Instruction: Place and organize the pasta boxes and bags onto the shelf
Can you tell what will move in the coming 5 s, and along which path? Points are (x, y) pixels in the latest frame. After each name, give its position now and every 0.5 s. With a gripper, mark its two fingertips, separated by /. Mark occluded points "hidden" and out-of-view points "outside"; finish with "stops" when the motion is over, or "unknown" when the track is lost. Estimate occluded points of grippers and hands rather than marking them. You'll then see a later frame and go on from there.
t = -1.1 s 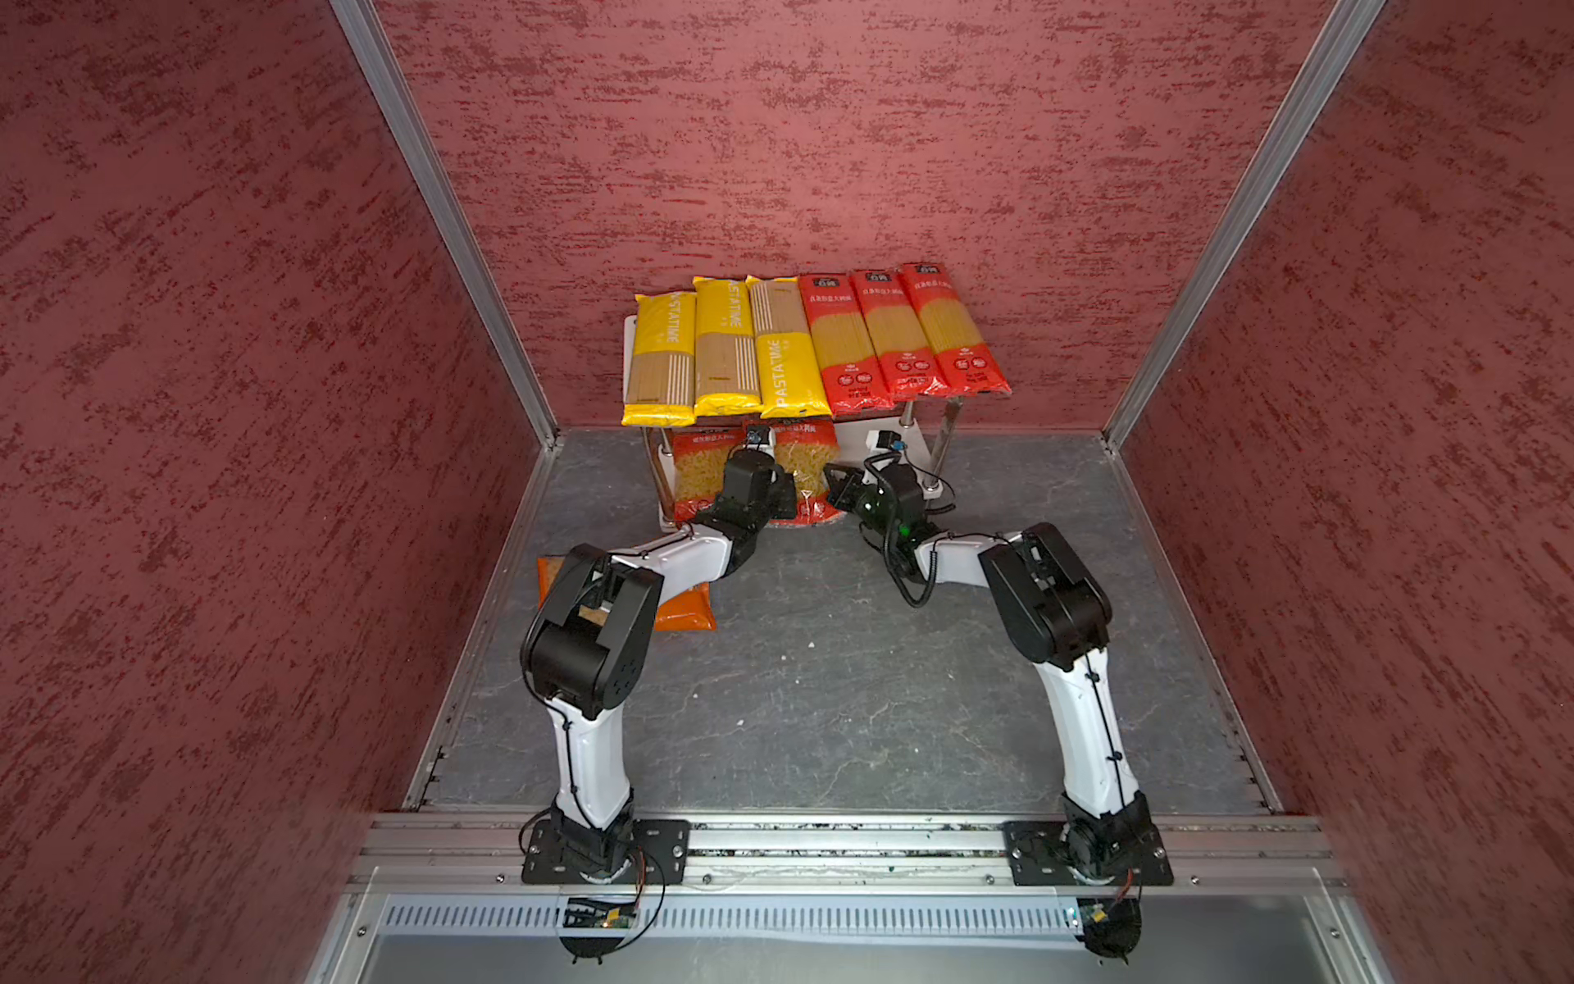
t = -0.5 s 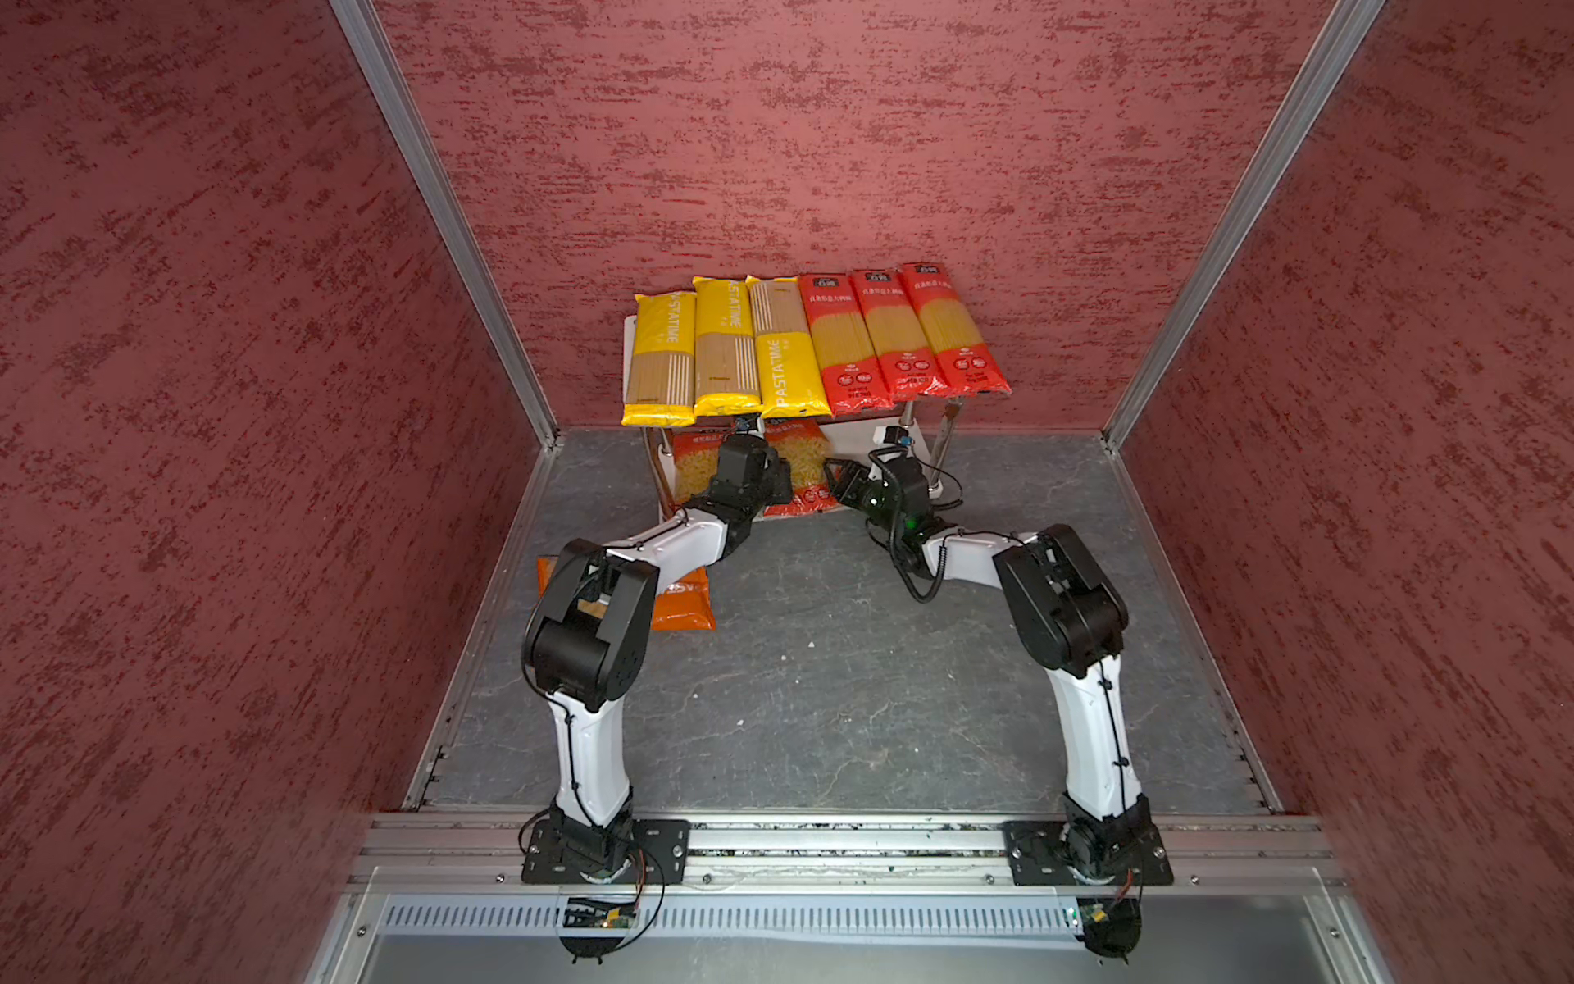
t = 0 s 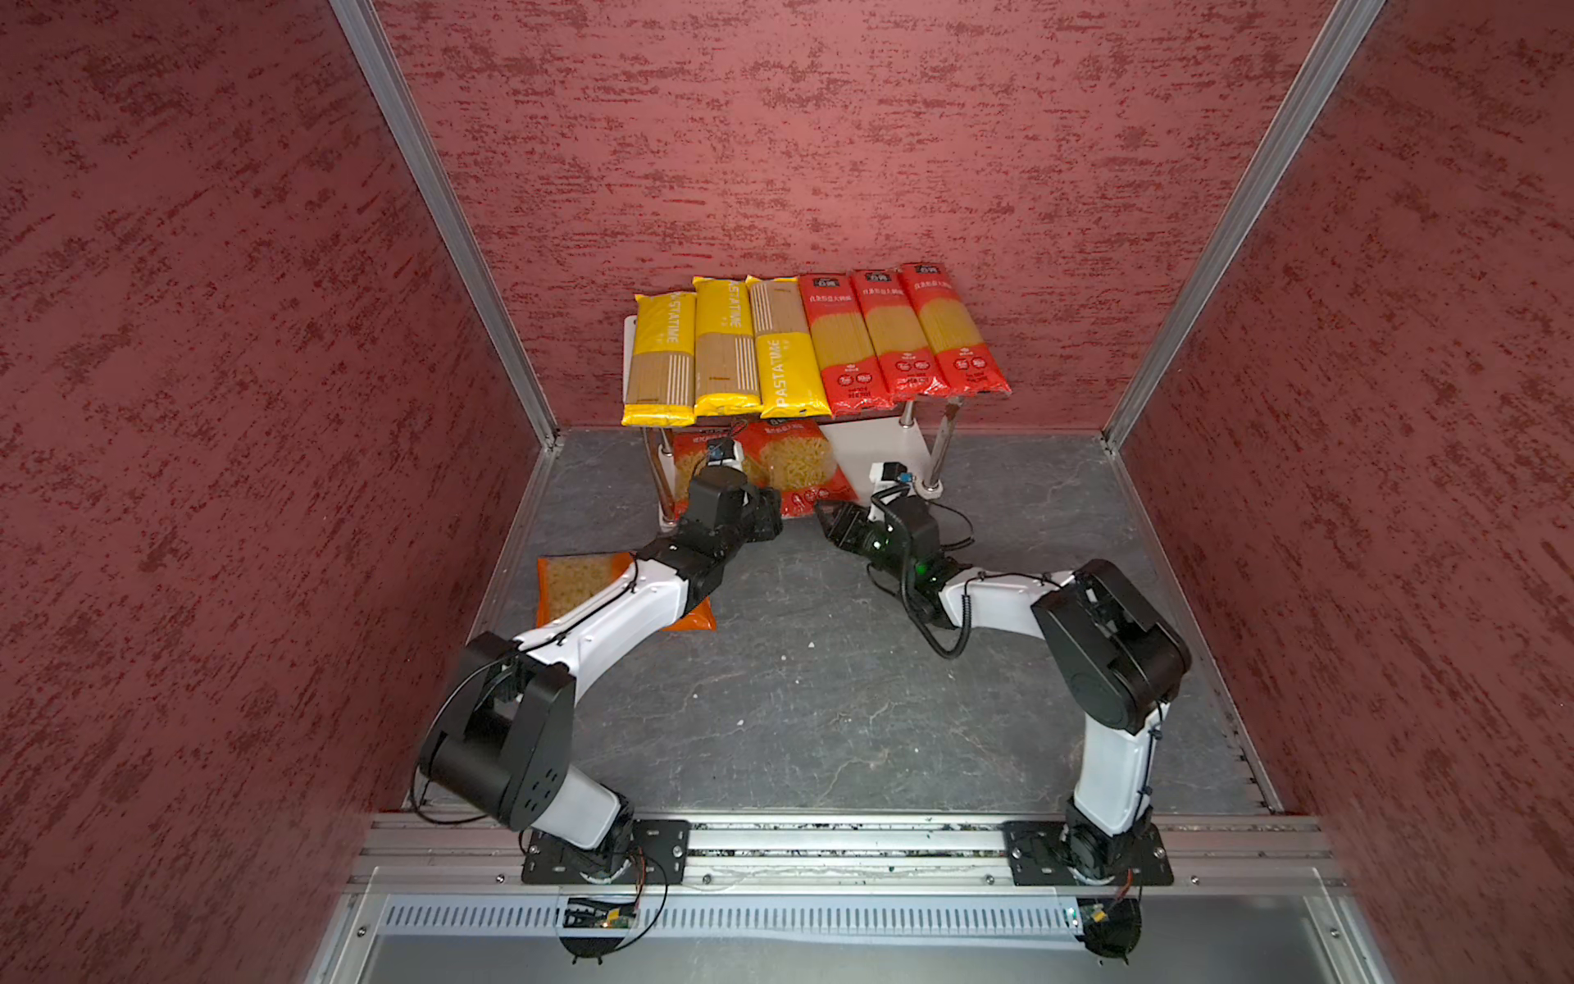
orange pasta bag: (625, 593) (625, 593) (625, 593) (674, 620) (723, 647) (791, 650) (831, 652) (835, 653) (855, 657) (866, 659) (878, 657)
robot's left gripper: (743, 499)/(777, 495) (678, 563)/(717, 557) (650, 592)/(690, 582) (647, 594)/(688, 584) (658, 599)/(698, 590) (758, 612)/(796, 617) (819, 592)/(853, 601) (823, 614)/(855, 618) (840, 649)/(873, 652) (809, 632)/(845, 633) (844, 638)/(858, 638)
robot's right gripper: (817, 503)/(833, 510) (713, 580)/(736, 584) (686, 578)/(710, 581) (703, 589)/(703, 589) (805, 633)/(805, 633) (917, 608)/(935, 616) (836, 694)/(862, 706) (848, 661)/(865, 680) (906, 625)/(931, 641) (900, 652)/(929, 668) (902, 643)/(909, 646)

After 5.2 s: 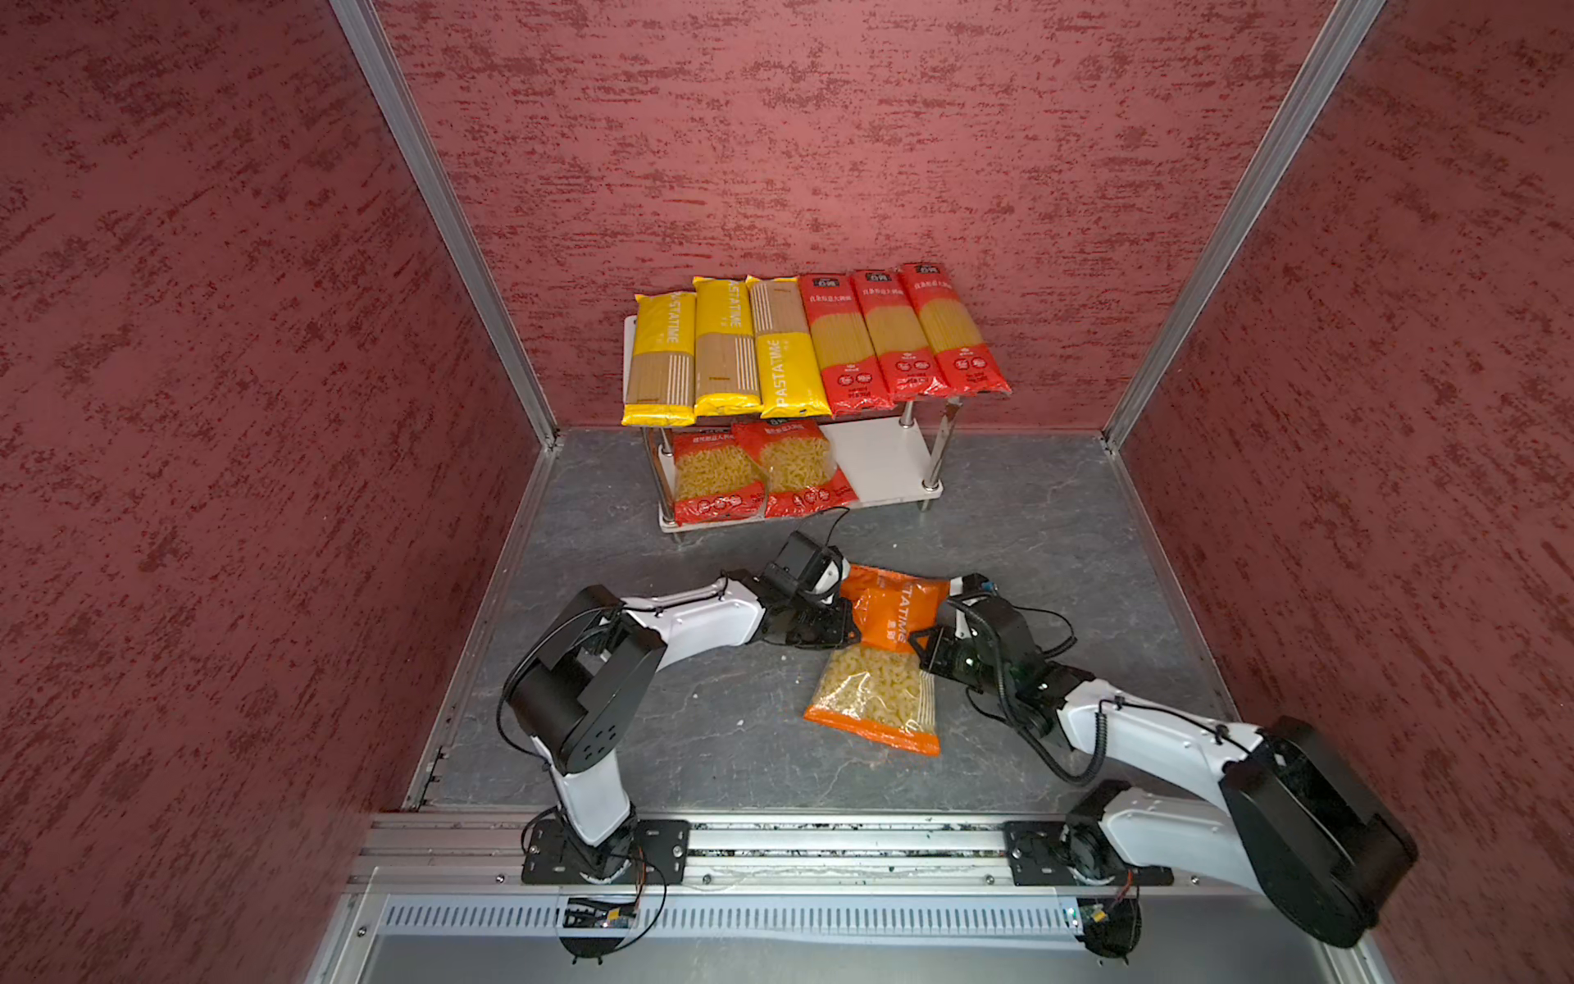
orange pasta bag: (883, 657) (880, 592) (877, 528) (876, 490) (872, 487) (871, 477) (879, 471) stops
robot's left gripper: (855, 639)/(861, 639) (872, 609)/(876, 609) (863, 507)/(867, 507) (853, 483)/(856, 482) (846, 474)/(850, 472) (840, 444)/(843, 442) (854, 434)/(857, 431) (836, 441)/(847, 430) (819, 502)/(841, 483) (795, 571)/(846, 582) (607, 582)/(659, 576)
robot's right gripper: (907, 639)/(911, 640) (922, 605)/(925, 605) (907, 496)/(910, 496) (884, 462)/(904, 462) (917, 471)/(947, 476) (933, 516)/(960, 525) (912, 543)/(932, 552) (903, 497)/(914, 504) (914, 533)/(933, 541) (995, 513)/(1031, 520) (1049, 543)/(1094, 555)

